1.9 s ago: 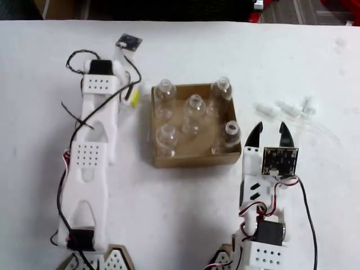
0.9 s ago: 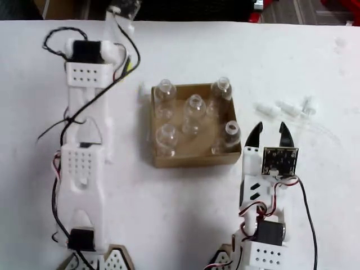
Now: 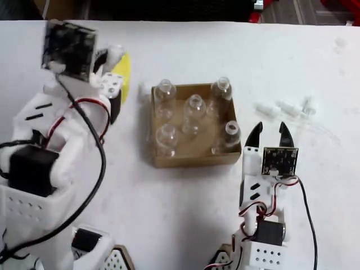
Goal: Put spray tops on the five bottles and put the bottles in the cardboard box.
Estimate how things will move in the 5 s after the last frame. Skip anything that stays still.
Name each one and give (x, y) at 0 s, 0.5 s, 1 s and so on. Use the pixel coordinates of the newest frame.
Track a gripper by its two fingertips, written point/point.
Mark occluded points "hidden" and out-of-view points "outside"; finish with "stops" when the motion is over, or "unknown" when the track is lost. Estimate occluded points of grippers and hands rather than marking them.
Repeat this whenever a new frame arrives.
white spray top with tube: (115, 59) (145, 31) (172, 30) (179, 37) (170, 52) (166, 65) (166, 77) (166, 86) stops
left gripper: (108, 49)/(127, 52) (140, 13)/(159, 18) (168, 13)/(185, 19) (176, 21)/(191, 27) (166, 38)/(180, 41) (162, 50)/(176, 53) (162, 59)/(177, 61) (159, 66)/(174, 68) (161, 71)/(175, 73) (159, 66)/(186, 73) (116, 65)/(145, 62)

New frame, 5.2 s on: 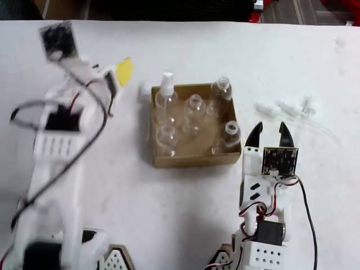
white spray top with tube: (145, 97) (145, 97) (145, 97) (141, 100) (126, 104) (119, 110) (114, 111) (110, 111) (105, 114) (103, 116) (103, 116)
left gripper: (98, 64)/(129, 57) (117, 69)/(147, 70) (129, 81)/(154, 82) (133, 86)/(148, 86) (118, 97)/(132, 99) (109, 102)/(130, 104) (107, 101)/(124, 101) (103, 98)/(116, 98) (93, 94)/(110, 94) (87, 95)/(106, 96) (87, 103)/(103, 108)

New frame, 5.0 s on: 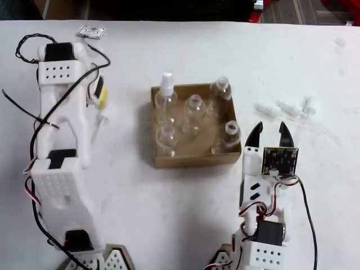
white spray top with tube: (103, 116) (104, 116) (104, 116) (104, 115) (110, 107) (122, 95) (110, 73) (109, 79) (118, 72) (157, 46) (156, 68)
left gripper: (87, 103)/(103, 108) (86, 97)/(99, 100) (98, 102)/(123, 107) (99, 104)/(115, 108) (108, 99)/(121, 103) (121, 89)/(135, 94) (103, 64)/(121, 67) (100, 68)/(119, 69) (109, 60)/(126, 61) (148, 35)/(165, 36) (148, 55)/(163, 56)

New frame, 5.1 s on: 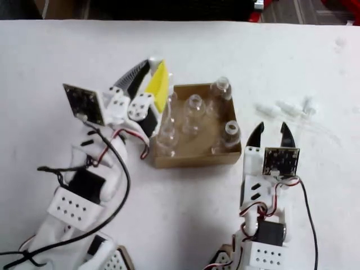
white spray top with tube: (156, 72) (155, 64) (158, 72) (158, 81) (155, 77) (158, 86) (167, 105) (169, 115) (169, 123) stops
left gripper: (148, 59)/(163, 60) (147, 54)/(163, 55) (150, 63)/(166, 65) (149, 72)/(165, 73) (145, 68)/(161, 70) (149, 78)/(164, 80) (161, 95)/(175, 98) (164, 107)/(177, 110) (164, 113)/(179, 118) (159, 111)/(176, 117) (138, 106)/(157, 110)

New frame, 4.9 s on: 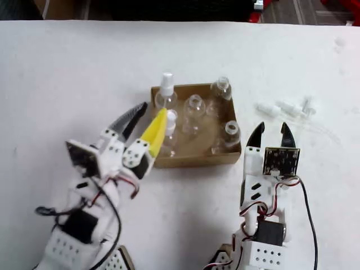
left gripper: (147, 102)/(166, 107) (102, 125)/(120, 122) (98, 131)/(115, 130) (90, 137)/(107, 135) (96, 162)/(112, 164) (94, 171)/(109, 175) (93, 174)/(108, 179) stops
right gripper: (264, 121)/(284, 122) (264, 121)/(284, 122) (264, 121)/(284, 122) (263, 121)/(284, 122) (261, 121)/(282, 121) (261, 121)/(282, 121) (261, 121)/(282, 121) (267, 121)/(289, 122) (284, 118)/(306, 121) (303, 109)/(328, 112) (316, 88)/(342, 93)

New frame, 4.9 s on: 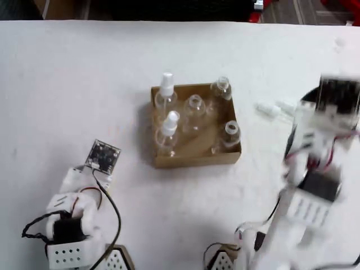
white spray top with tube: (270, 111) (270, 111) hidden hidden hidden hidden hidden (280, 80) (249, 71) (232, 47) (210, 43)
right gripper: (322, 86)/(349, 93) (294, 98)/(315, 95) (278, 107)/(295, 98) (269, 113)/(284, 101) (266, 116)/(277, 105) (273, 107)/(281, 100) (290, 81)/(300, 76) (282, 64)/(293, 61) (247, 53)/(261, 52) (226, 28)/(243, 29) (202, 28)/(220, 29)

